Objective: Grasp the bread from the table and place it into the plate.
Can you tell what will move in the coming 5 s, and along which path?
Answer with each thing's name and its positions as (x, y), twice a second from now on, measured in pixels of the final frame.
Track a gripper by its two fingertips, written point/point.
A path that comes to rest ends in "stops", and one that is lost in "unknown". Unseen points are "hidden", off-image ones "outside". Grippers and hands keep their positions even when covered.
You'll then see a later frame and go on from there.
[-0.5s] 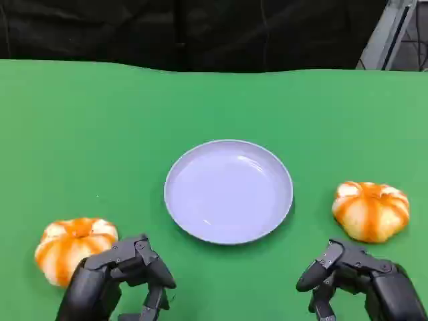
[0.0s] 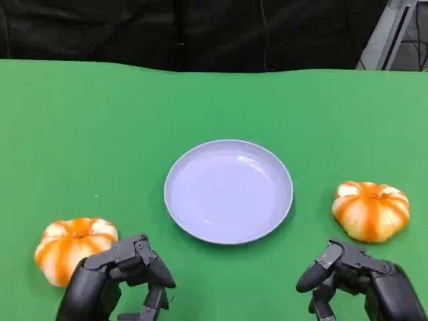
orange-striped round bread: (76, 251) (76, 251) (76, 251) (76, 251) (80, 248) (102, 233) (117, 223) (183, 185) (221, 187) (230, 203) (229, 203)
left gripper: (167, 308)/(174, 286) (146, 296)/(151, 254) (126, 284)/(128, 221) (106, 276)/(106, 199) (95, 275)/(100, 223) (126, 241)/(124, 213) (138, 234)/(137, 203) (200, 199)/(204, 169) (230, 204)/(245, 158) (224, 230)/(253, 152) (212, 235)/(236, 157)
right gripper: (311, 310)/(298, 289) (308, 311)/(295, 290) (306, 312)/(292, 290) (304, 312)/(290, 291) stops

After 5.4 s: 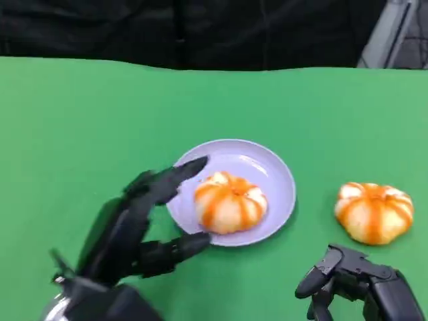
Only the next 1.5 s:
left gripper: (209, 238)/(207, 159) (183, 273)/(186, 223) (159, 299)/(166, 275) (146, 295)/(151, 276)

